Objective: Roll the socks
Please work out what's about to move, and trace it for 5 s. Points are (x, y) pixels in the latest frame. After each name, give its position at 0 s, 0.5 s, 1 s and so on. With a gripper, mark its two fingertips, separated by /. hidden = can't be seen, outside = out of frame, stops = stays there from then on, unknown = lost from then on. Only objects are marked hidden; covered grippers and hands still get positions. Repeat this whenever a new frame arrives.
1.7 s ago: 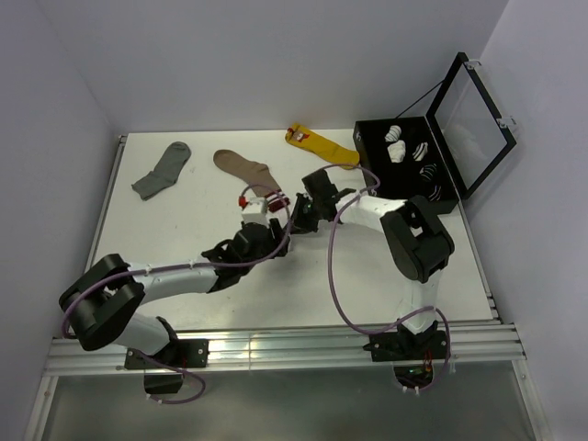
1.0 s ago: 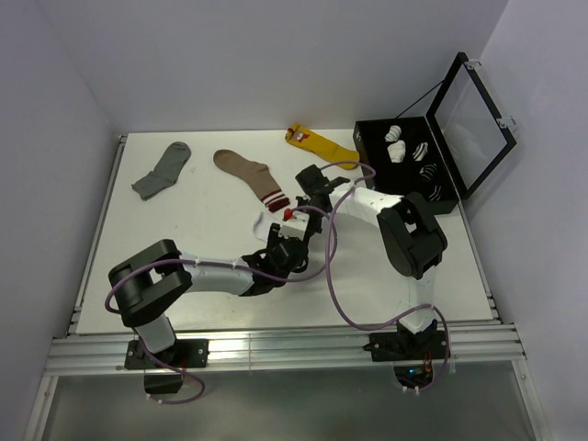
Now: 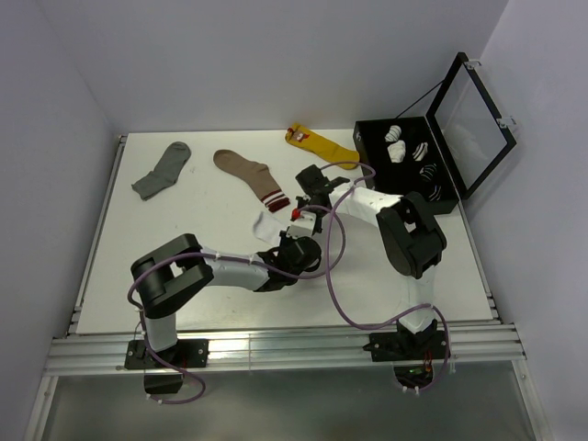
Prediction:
robot's left gripper: (295, 243)/(296, 243) (290, 241)/(290, 241) (289, 234)/(289, 234) (289, 235)/(289, 235) (290, 239)/(290, 239) (274, 218)/(279, 217) (269, 231)/(269, 231) (269, 244)/(269, 244) (280, 223)/(282, 222) (284, 236)/(285, 236) (280, 235)/(287, 233)
robot's right gripper: (293, 239)/(294, 239) (289, 235)/(297, 238) (295, 232)/(304, 238) (290, 226)/(298, 234) (290, 232)/(292, 234) (289, 231)/(292, 233) (293, 230)/(296, 232) stops

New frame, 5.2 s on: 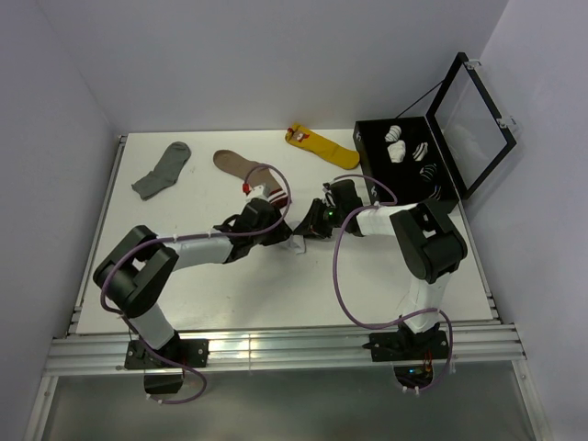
robot's left gripper: (282, 234)/(291, 231) (288, 239)/(298, 237) (294, 239)/(297, 238) (297, 238)/(299, 237) (297, 238)/(299, 237) (294, 237)/(299, 236) (268, 223)/(273, 223) (271, 231)/(272, 230) (272, 236)/(273, 235) (267, 241)/(280, 237) (294, 238)/(311, 239)
robot's right gripper: (295, 233)/(298, 235) (294, 233)/(297, 234) (295, 232)/(298, 234) (293, 217)/(308, 222) (291, 222)/(307, 225) (300, 227)/(300, 227) (298, 227)/(298, 227) (304, 226)/(304, 226) stops

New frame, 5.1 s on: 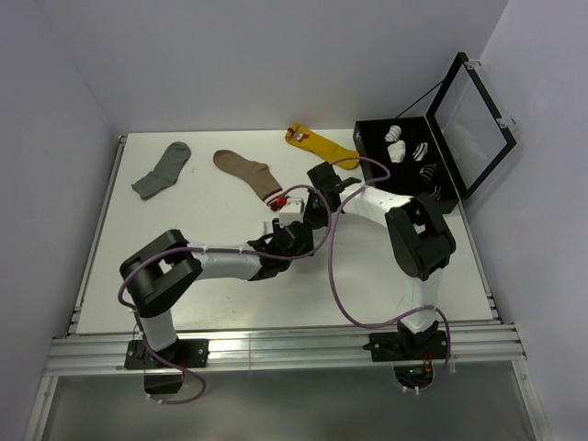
robot's left gripper: (294, 238)/(311, 239) (302, 238)/(303, 238) (295, 240)/(295, 240) (286, 240)/(286, 240) (286, 240)/(286, 240) (286, 241)/(286, 241) (284, 242)/(286, 240) (264, 230)/(268, 228) (277, 237)/(280, 236) (274, 241)/(283, 238) (286, 240)/(306, 239)
robot's right gripper: (304, 228)/(304, 228) (304, 227)/(304, 227) (298, 229)/(310, 234) (299, 233)/(307, 238) (288, 228)/(294, 234) (286, 230)/(292, 237) (290, 235)/(290, 235) (294, 235)/(294, 235) (302, 229)/(302, 229) stops

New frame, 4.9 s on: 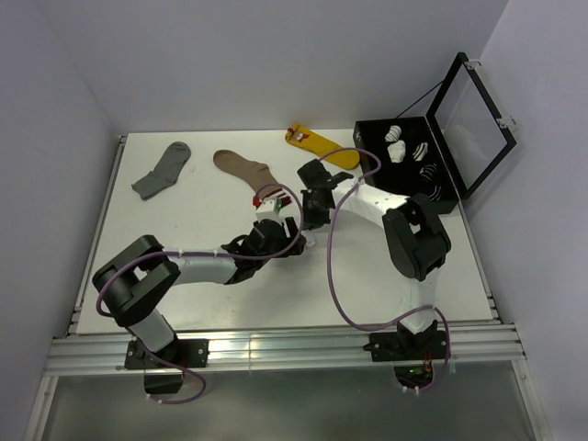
robot's left gripper: (286, 241)/(305, 239) (297, 233)/(315, 234) (305, 234)/(305, 234) (292, 236)/(292, 236) (284, 235)/(284, 235) (284, 235)/(284, 235) (278, 238)/(284, 233) (277, 233)/(298, 231) (278, 231)/(300, 233) (284, 229)/(305, 234) (285, 235)/(298, 237)
robot's right gripper: (307, 229)/(307, 229) (306, 229)/(306, 229) (305, 229)/(305, 229) (293, 229)/(302, 232) (294, 225)/(304, 231) (286, 224)/(294, 230) (289, 228)/(289, 228) stops

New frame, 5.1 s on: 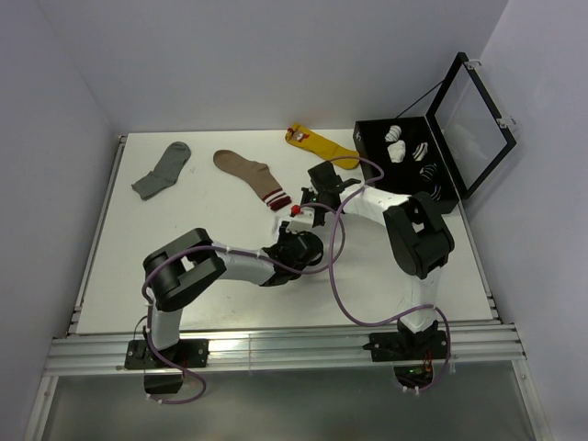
white sock: (287, 228) hidden (281, 220) (285, 218) (289, 214) (290, 214) (291, 222) (293, 225) stops
robot's left gripper: (287, 235)/(295, 237) (283, 234)/(283, 234) (280, 228)/(280, 228) (284, 226)/(284, 226) (290, 224)/(290, 224) (280, 226)/(293, 223) (269, 215)/(278, 212) (276, 224)/(285, 221) (278, 226)/(285, 224) (286, 232)/(291, 230) (276, 230)/(285, 227)
robot's right gripper: (293, 228)/(293, 228) (286, 224)/(294, 227) (285, 222)/(298, 229) (282, 208)/(294, 216) (288, 212)/(295, 217) (293, 215)/(293, 215) (296, 224)/(296, 224) (298, 225)/(299, 225) stops

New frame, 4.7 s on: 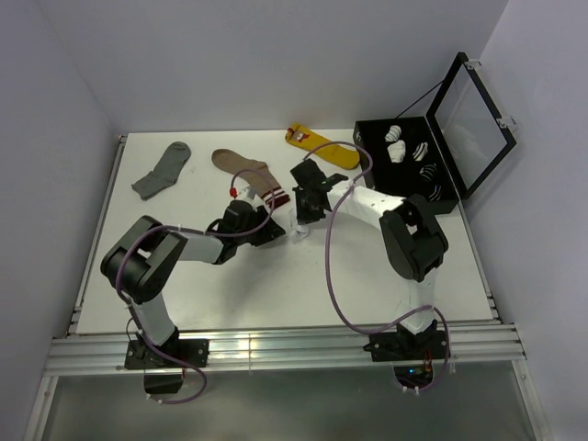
white sock: (298, 224) (298, 225) hidden hidden (288, 227) (283, 223) (283, 225) (282, 225) (280, 224) (295, 220) (317, 209)
robot's left gripper: (277, 234)/(284, 232) (284, 232)/(299, 231) (286, 225)/(303, 227) (293, 229)/(298, 229) (287, 231)/(288, 231) (279, 233)/(280, 232) (279, 233)/(280, 232) (279, 233)/(280, 232) (277, 234)/(277, 234) (265, 240)/(275, 234) (214, 197)/(239, 183)
robot's right gripper: (302, 222)/(303, 222) (300, 224)/(302, 223) (298, 225)/(299, 224) (296, 225)/(297, 225) (284, 226)/(293, 226) (283, 229)/(296, 233) (279, 218)/(293, 223) (273, 220)/(285, 224) (275, 223)/(278, 225) (285, 220)/(287, 220) (319, 198)/(322, 198)

